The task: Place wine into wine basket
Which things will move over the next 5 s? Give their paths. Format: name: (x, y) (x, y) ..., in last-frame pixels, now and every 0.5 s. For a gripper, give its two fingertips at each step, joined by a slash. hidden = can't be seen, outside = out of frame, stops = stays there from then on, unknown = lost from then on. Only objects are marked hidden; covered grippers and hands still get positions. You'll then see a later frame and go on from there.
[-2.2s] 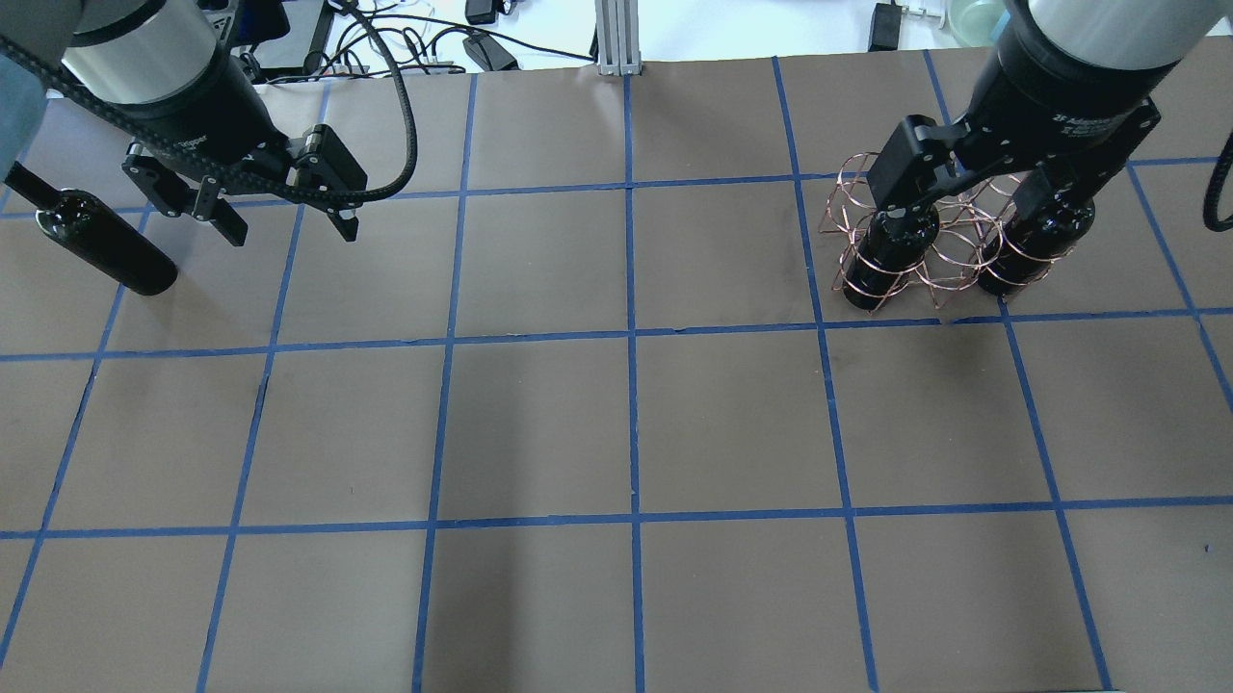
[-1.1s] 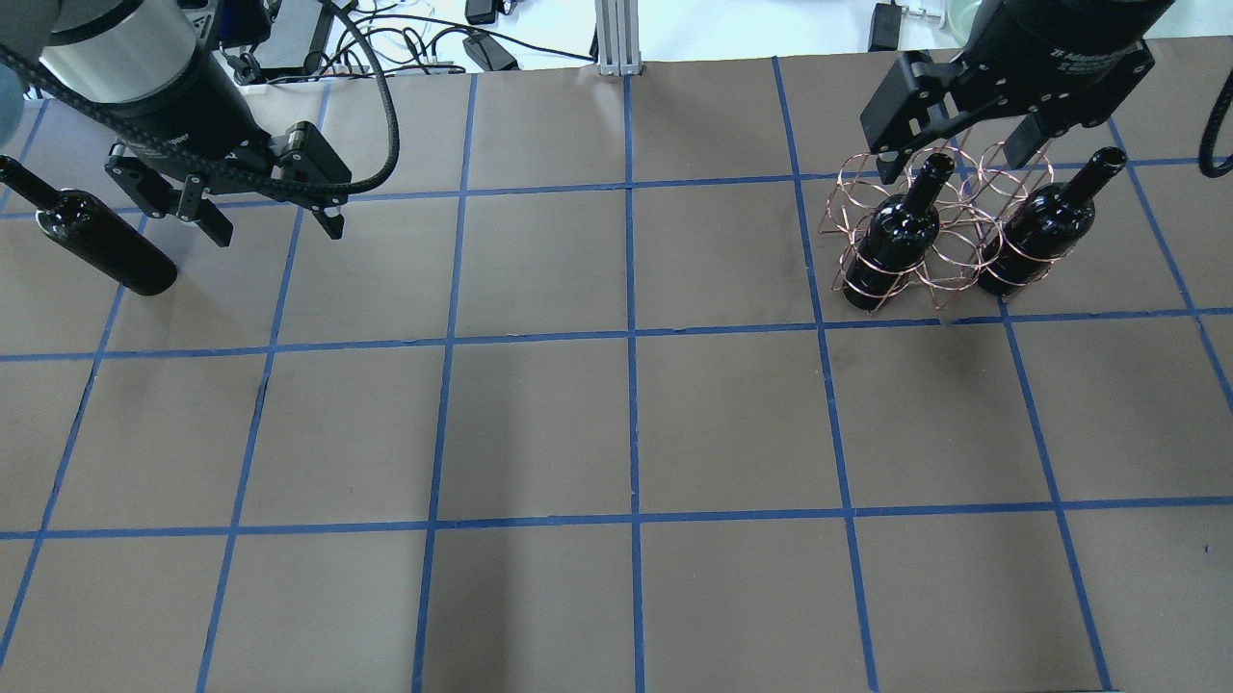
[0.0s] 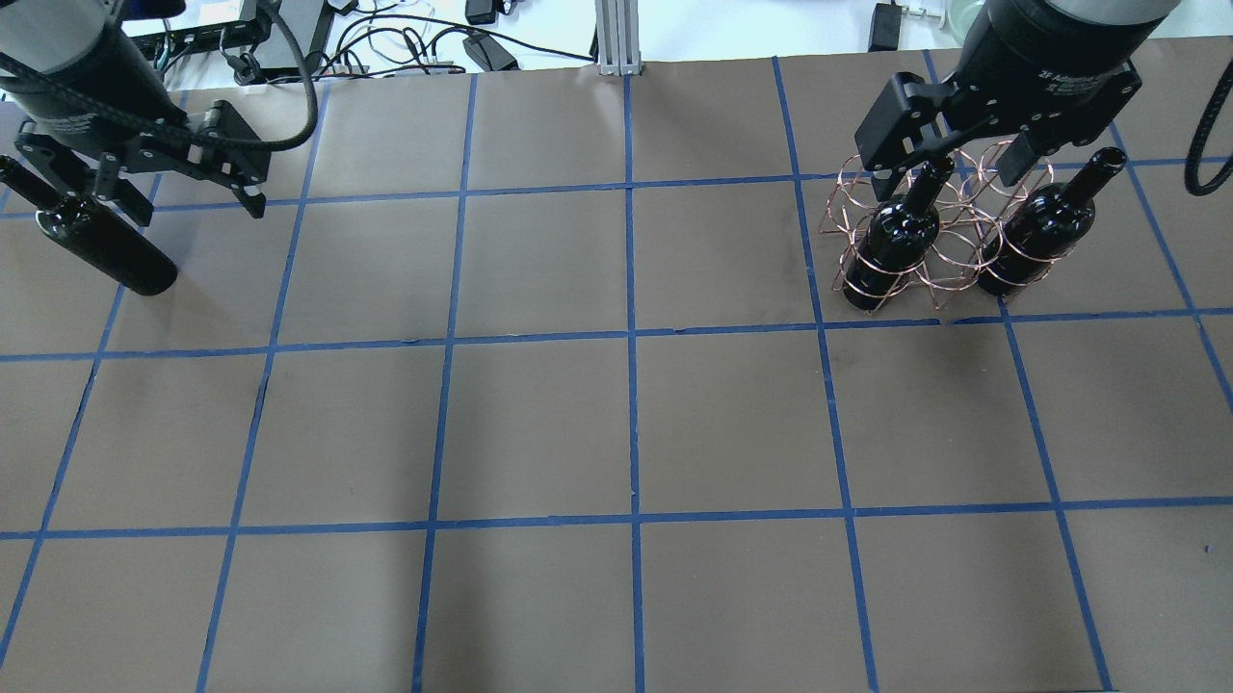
dark wine bottle: (98, 237) (98, 237) (98, 237) (98, 237) (98, 237) (98, 237) (98, 237) (95, 237) (91, 237) (134, 221) (239, 227)
robot's left gripper: (150, 218)/(254, 211) outside/(89, 194) outside outside/(9, 147) outside/(40, 155) outside/(54, 170) (7, 178)/(54, 178) (21, 186)/(46, 186) (16, 186)/(42, 186) (60, 166)/(87, 166) (173, 172)/(200, 171)
robot's right gripper: (882, 190)/(1000, 176) (885, 187)/(1004, 173) (886, 185)/(1005, 171) (880, 184)/(999, 171) (883, 190)/(1000, 176) (880, 179)/(995, 163) (880, 176)/(994, 161) (878, 177)/(991, 162) (879, 176)/(993, 161) (879, 175)/(993, 160) (880, 168)/(994, 151)

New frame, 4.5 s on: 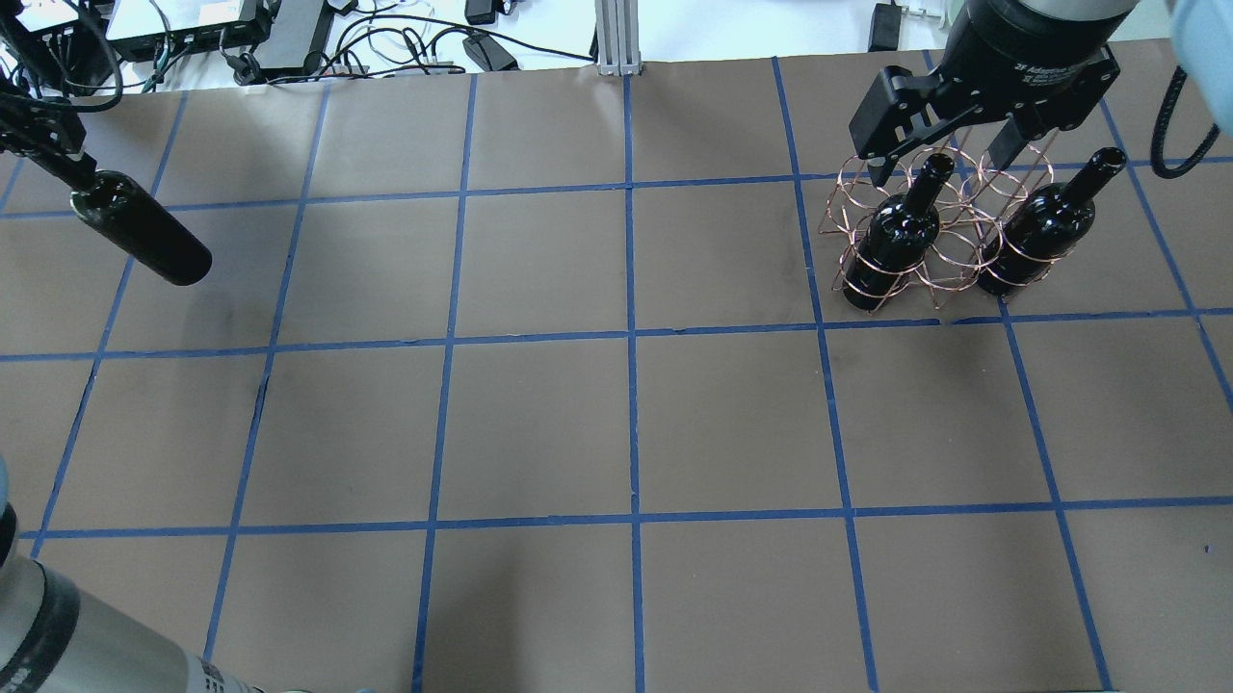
dark wine bottle: (133, 221) (238, 227) (330, 272) (420, 323) (441, 359) (447, 380) (447, 387) stops
robot's left gripper: (59, 166)/(85, 166) (172, 172)/(199, 171) (291, 203)/(319, 202) (381, 273)/(410, 273) (403, 320)/(431, 322) (406, 328)/(434, 330) (392, 316)/(441, 319) (309, 242)/(401, 243) (135, 199)/(236, 194) (42, 221)/(145, 217) (24, 240)/(128, 236)
robot's right gripper: (879, 175)/(993, 160) (880, 168)/(994, 151) (890, 167)/(1005, 148) (892, 168)/(1007, 149) (894, 169)/(1009, 150) (893, 171)/(1009, 151) (892, 171)/(1008, 153) (880, 185)/(997, 169) (755, 213)/(869, 205) (582, 241)/(688, 242) (450, 283)/(544, 293)

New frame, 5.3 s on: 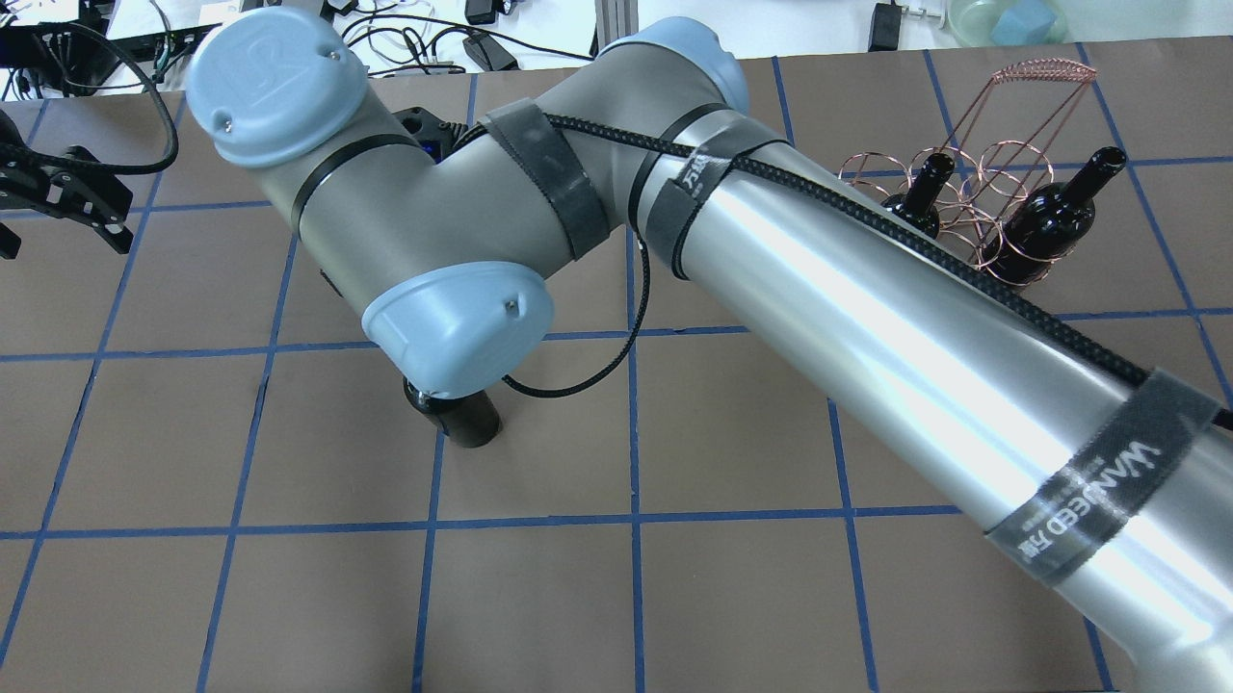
dark wine bottle: (447, 393) (447, 393) (447, 393) (447, 393) (446, 393) (445, 391) (484, 372) (626, 331) (802, 280) (943, 226) (1055, 179)
robot's left gripper: (18, 249)/(122, 244) (13, 258)/(118, 253) (13, 266)/(118, 260) (7, 273)/(112, 265) (6, 273)/(110, 267) (6, 276)/(109, 270) (17, 273)/(120, 268) (65, 259)/(164, 255) (163, 246)/(263, 241) (200, 263)/(302, 260) (202, 277)/(304, 274)
robot's right gripper: (405, 306)/(497, 318) (368, 335)/(459, 345) (367, 352)/(454, 354) (380, 355)/(456, 352) (396, 359)/(447, 358) (405, 361)/(436, 360) (423, 342)/(455, 341) (590, 275)/(630, 269) (908, 221)/(958, 207) (1106, 155)/(1153, 142) (1103, 99)/(1142, 86)

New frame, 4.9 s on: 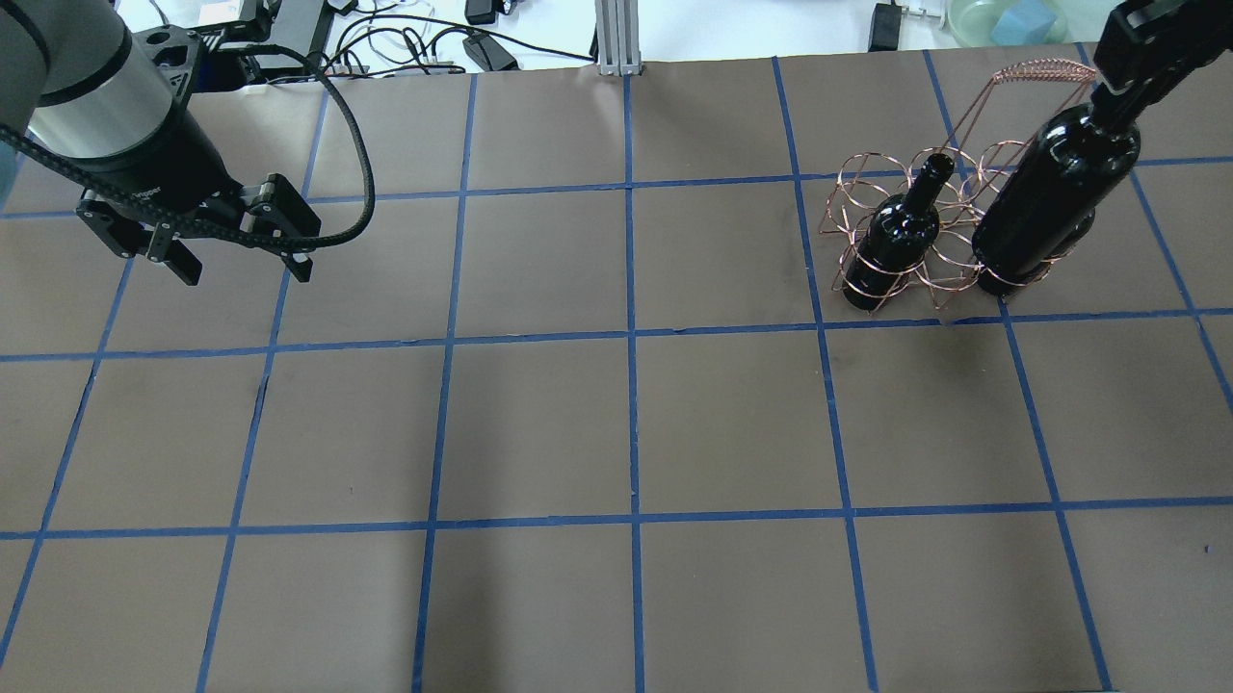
dark wine bottle: (1060, 181) (1030, 167) (1027, 172) (1019, 174) (1009, 176) (1001, 180) (997, 191) (989, 200) (974, 219) (969, 233) (970, 233)
robot's right gripper: (1112, 105)/(1152, 92) (1073, 90)/(1106, 78) (1067, 104)/(1097, 91) (1057, 96)/(1087, 85) (1045, 101)/(1075, 90) (1038, 110)/(1068, 100) (1032, 123)/(1061, 113) (1021, 134)/(1048, 125) (1004, 156)/(1030, 147) (996, 177)/(1021, 168) (988, 173)/(1040, 160)

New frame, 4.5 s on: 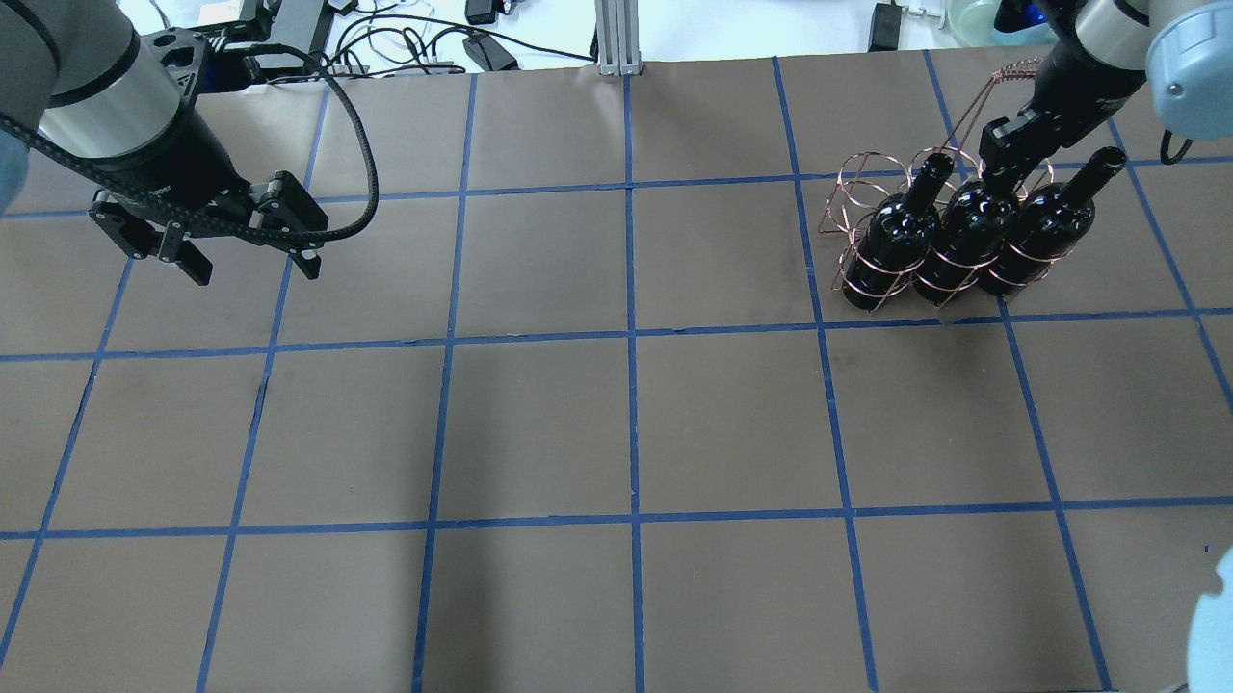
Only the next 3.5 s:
robot's right gripper: (996, 177)/(1021, 168) (988, 173)/(1039, 160) (998, 129)/(1089, 116) (871, 160)/(981, 151) (828, 197)/(939, 183) (833, 205)/(943, 189) (835, 205)/(946, 188) (843, 202)/(951, 180)

